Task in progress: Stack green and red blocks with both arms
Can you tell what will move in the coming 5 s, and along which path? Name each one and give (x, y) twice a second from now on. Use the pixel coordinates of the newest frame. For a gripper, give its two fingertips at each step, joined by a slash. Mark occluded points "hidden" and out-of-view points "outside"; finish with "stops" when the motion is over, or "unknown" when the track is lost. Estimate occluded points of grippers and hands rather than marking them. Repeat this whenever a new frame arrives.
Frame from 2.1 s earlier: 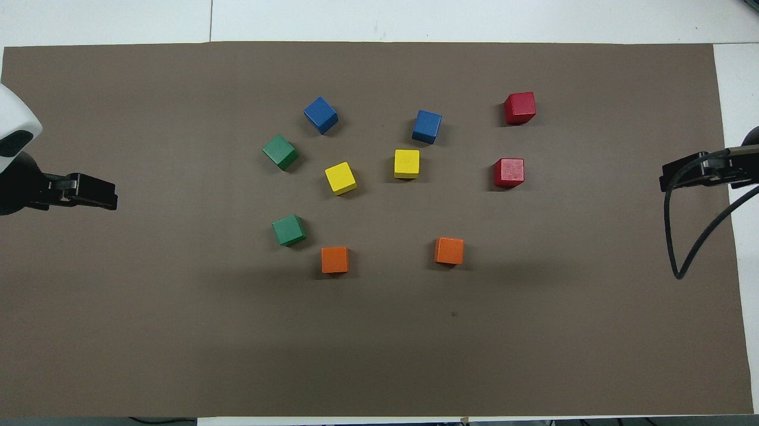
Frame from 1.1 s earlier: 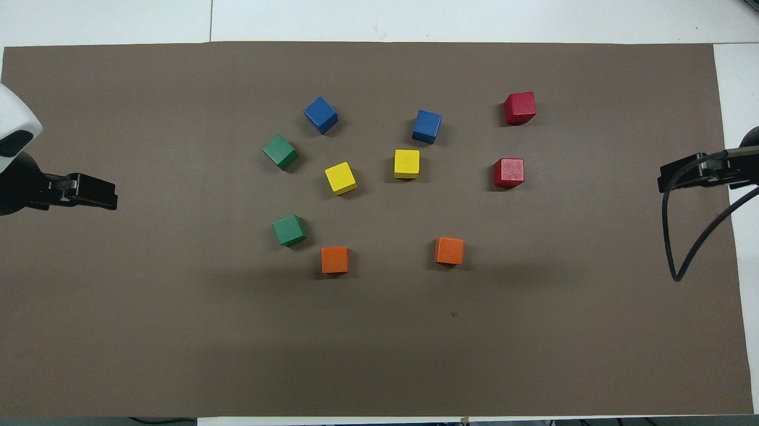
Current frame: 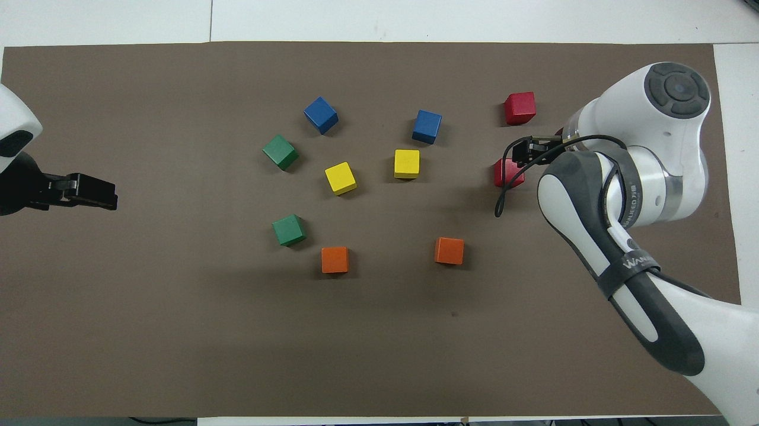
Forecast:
green block: (288, 231) (288, 231) (288, 231) (288, 231) (288, 231) (275, 228) (179, 198) (145, 192) stops
red block: (509, 173) (509, 173) (509, 173) (509, 173) (511, 173) (566, 168) (592, 162) (591, 161) hidden hidden (591, 161)
robot's left gripper: (109, 201)/(45, 202) (144, 196)/(82, 199) (263, 178)/(216, 189) (295, 206)/(254, 220) (304, 209)/(265, 225) (290, 214)/(267, 222) (158, 181)/(132, 183) (163, 180)/(138, 181) (162, 181)/(136, 183) (165, 169)/(123, 173) (217, 129)/(175, 147)
robot's right gripper: (566, 166)/(521, 162) (540, 167)/(498, 164) (537, 183)/(497, 182) (532, 176)/(495, 175) (524, 176)/(501, 175) (571, 168)/(547, 168) (602, 166)/(578, 166) (608, 164)/(577, 164) (609, 146)/(565, 148) (572, 117)/(528, 120) (551, 107)/(508, 110)

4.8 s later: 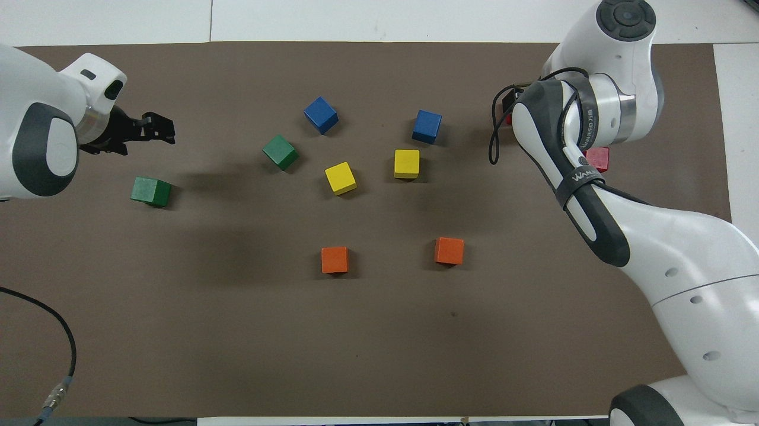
green block: (280, 151) (280, 151) (280, 151) (280, 151) (280, 151) (280, 153) (275, 154) (193, 158) (141, 175) (134, 184) (132, 186)
red block: (519, 108) hidden hidden hidden hidden hidden (596, 110) (602, 127) (599, 141) (598, 148) (596, 153)
robot's left gripper: (170, 136)/(126, 147) (247, 131)/(209, 153) (271, 128)/(238, 156) (282, 124)/(252, 153) (285, 130)/(254, 157) (291, 133)/(262, 160) (282, 141)/(264, 156) (199, 143)/(171, 150) (143, 169)/(117, 169) (149, 178)/(123, 177) (148, 180)/(124, 179)
robot's right gripper: (556, 110)/(513, 112) (551, 106)/(509, 110) (545, 103)/(504, 109) (536, 101)/(500, 107) (533, 100)/(510, 104) (548, 103)/(525, 107) (614, 102)/(587, 102) (616, 127)/(591, 124) (611, 138)/(586, 134) stops

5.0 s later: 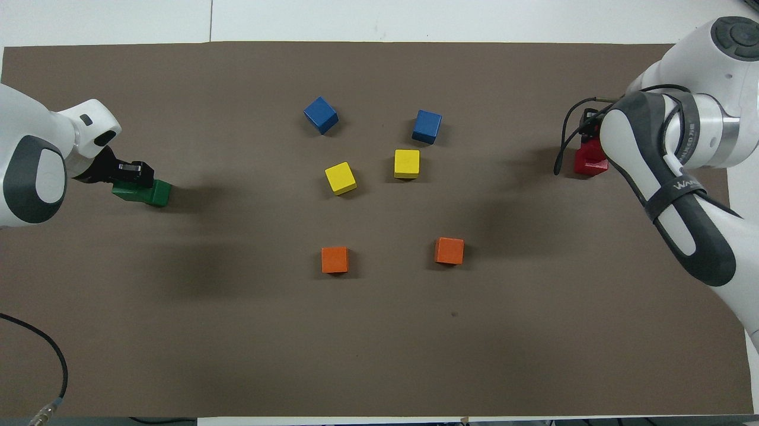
robot's left gripper: (148, 180)/(123, 180) (151, 180)/(128, 175) (144, 181)/(121, 176) (146, 181)/(123, 176) (153, 185)/(119, 177) (146, 179)/(105, 170) (106, 179)/(56, 170) (82, 198)/(23, 198) (94, 197)/(35, 200) stops
robot's right gripper: (611, 141)/(585, 137) (611, 142)/(586, 137) (611, 144)/(586, 139) (614, 160)/(572, 152) (613, 161)/(572, 153) (635, 149)/(589, 143) (680, 140)/(625, 134) (709, 154)/(645, 149) (710, 187)/(647, 187) (717, 187)/(653, 186) (725, 187)/(661, 186)

